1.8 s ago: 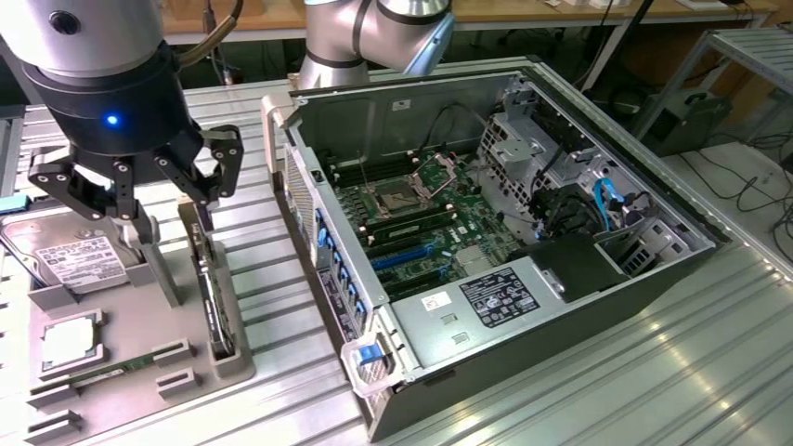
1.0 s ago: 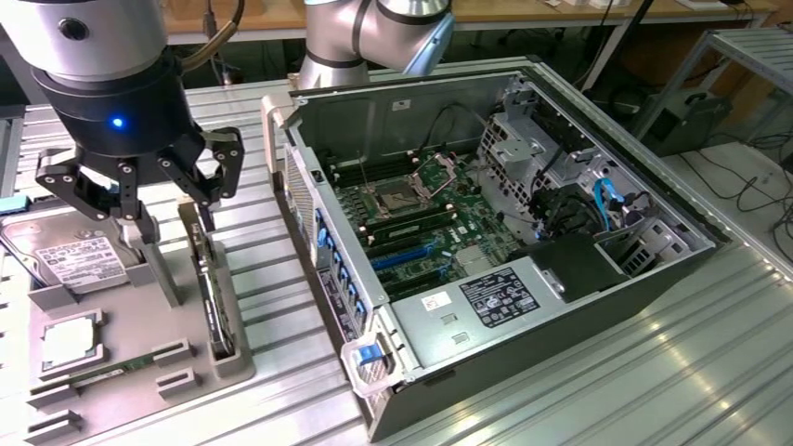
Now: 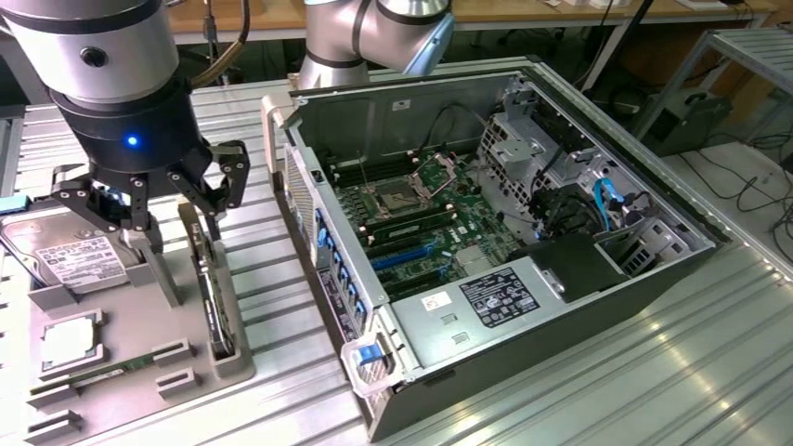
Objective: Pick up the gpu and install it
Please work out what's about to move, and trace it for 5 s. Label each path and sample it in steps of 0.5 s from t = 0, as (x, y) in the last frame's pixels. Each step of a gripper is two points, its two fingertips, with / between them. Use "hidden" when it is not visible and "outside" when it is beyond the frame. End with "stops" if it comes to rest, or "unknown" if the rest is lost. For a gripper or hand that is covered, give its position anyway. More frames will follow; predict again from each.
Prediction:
gripper: (214, 236)/(163, 247) (215, 241)/(164, 253) (218, 251)/(167, 264) (220, 257)/(170, 270) (220, 262)/(170, 275) (220, 268)/(171, 282) (222, 274)/(174, 287) (223, 280)/(177, 294) stops

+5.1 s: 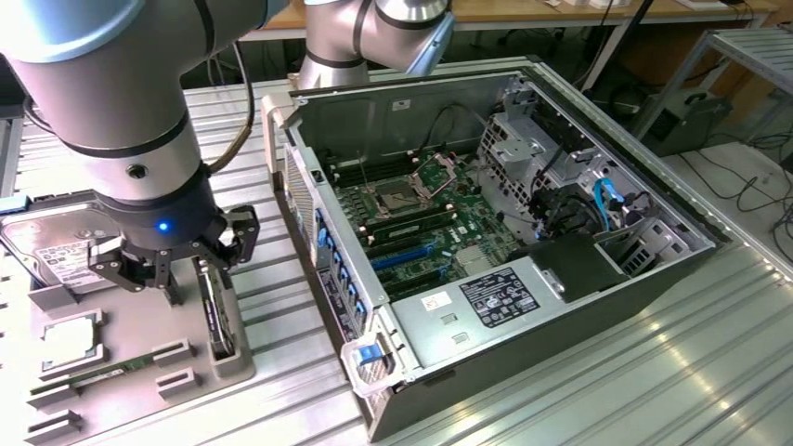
graphics card: (209, 284) (209, 284) (209, 284) (209, 284) (209, 284) (209, 283) (209, 282) (209, 281) (209, 280) (197, 252) (191, 239)
gripper: (227, 286)/(181, 300) (228, 292)/(184, 305) (230, 296)/(187, 309) (231, 297)/(188, 310) (231, 297)/(188, 310) (231, 297)/(188, 310) (232, 298)/(189, 311) (226, 302)/(206, 308) (221, 290)/(204, 295) (210, 257)/(191, 262) (204, 240)/(184, 245)

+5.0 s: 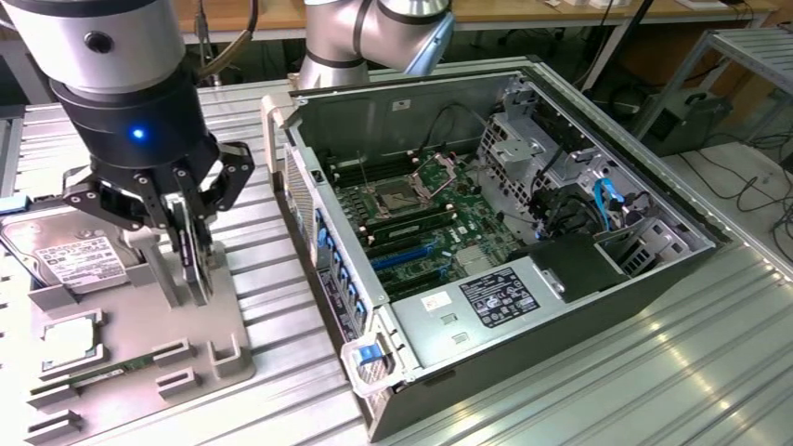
graphics card: (191, 239) (189, 234) (188, 229) (186, 224) (184, 220) (183, 216) (180, 209) (177, 201) (174, 193) (172, 185) (168, 176)
gripper: (204, 240)/(184, 245) (202, 234)/(182, 239) (200, 228)/(179, 233) (199, 223)/(177, 228) (197, 221)/(175, 226) (195, 217)/(173, 222) (193, 211)/(171, 216) (191, 204)/(168, 209) (188, 195)/(164, 200) (185, 186)/(161, 191) (181, 176)/(156, 180)

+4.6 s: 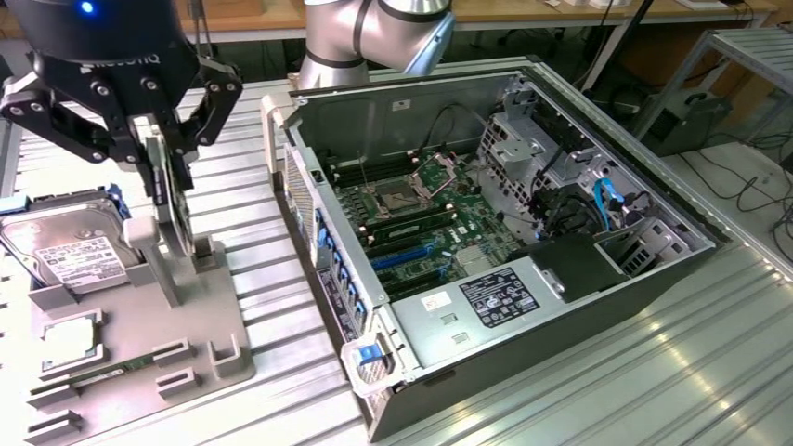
graphics card: (171, 183) (167, 174) (163, 164) (162, 159) (160, 155) (159, 152) (159, 149) (161, 148) (163, 148) (168, 146) (173, 145)
gripper: (184, 184)/(160, 189) (180, 173)/(155, 178) (176, 160)/(150, 165) (172, 149)/(145, 153) (171, 147)/(145, 152) (172, 147)/(145, 151) (174, 147)/(147, 151) (176, 146)/(150, 151) (178, 146)/(152, 150) (183, 145)/(156, 150) (188, 145)/(162, 149)

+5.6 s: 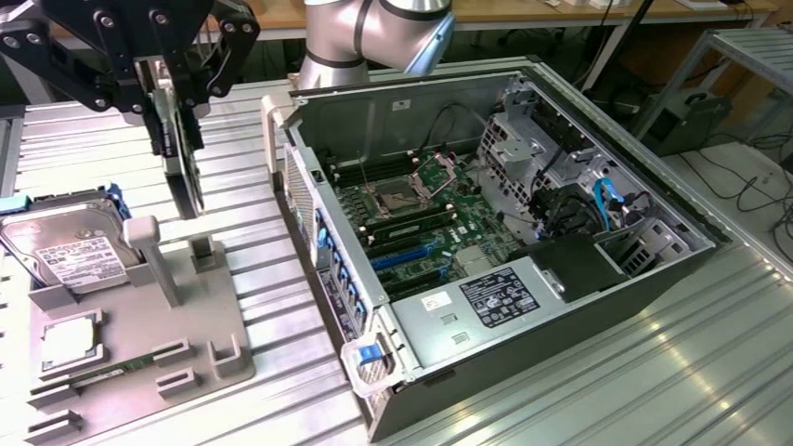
graphics card: (180, 144) (187, 143) (193, 142) (199, 141) (206, 139) (213, 138) (220, 137) (229, 135) (235, 134) (242, 133) (249, 132)
gripper: (194, 144)/(168, 148) (200, 143)/(174, 147) (205, 142)/(180, 146) (211, 141)/(186, 145) (217, 140)/(192, 144) (224, 139)/(199, 143) (231, 138)/(207, 142) (239, 137)/(215, 141) (245, 136)/(221, 140) (250, 135)/(227, 139) (256, 134)/(233, 138)

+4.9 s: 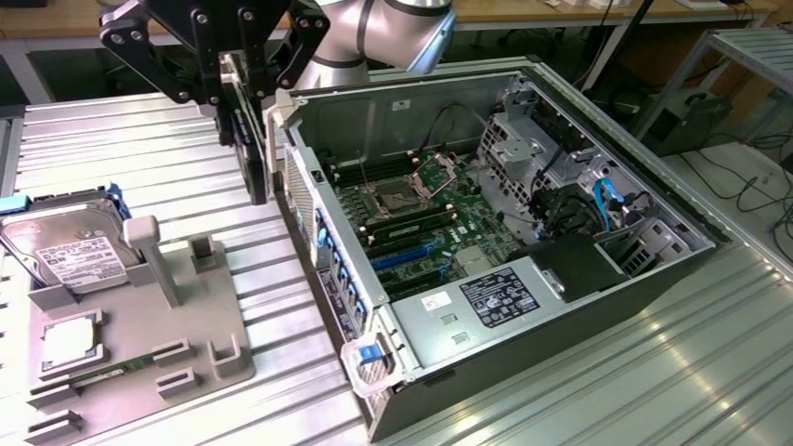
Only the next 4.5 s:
graphics card: (248, 133) (253, 131) (259, 131) (266, 130) (274, 129) (281, 128) (287, 127) (294, 126) (300, 125) (304, 124)
gripper: (255, 134)/(232, 138) (260, 133)/(237, 138) (265, 133)/(242, 137) (271, 132)/(249, 136) (278, 131)/(256, 135) (284, 130)/(262, 134) (290, 129)/(268, 133) (295, 128)/(273, 132) (301, 127)/(279, 131) (307, 126)/(286, 130)

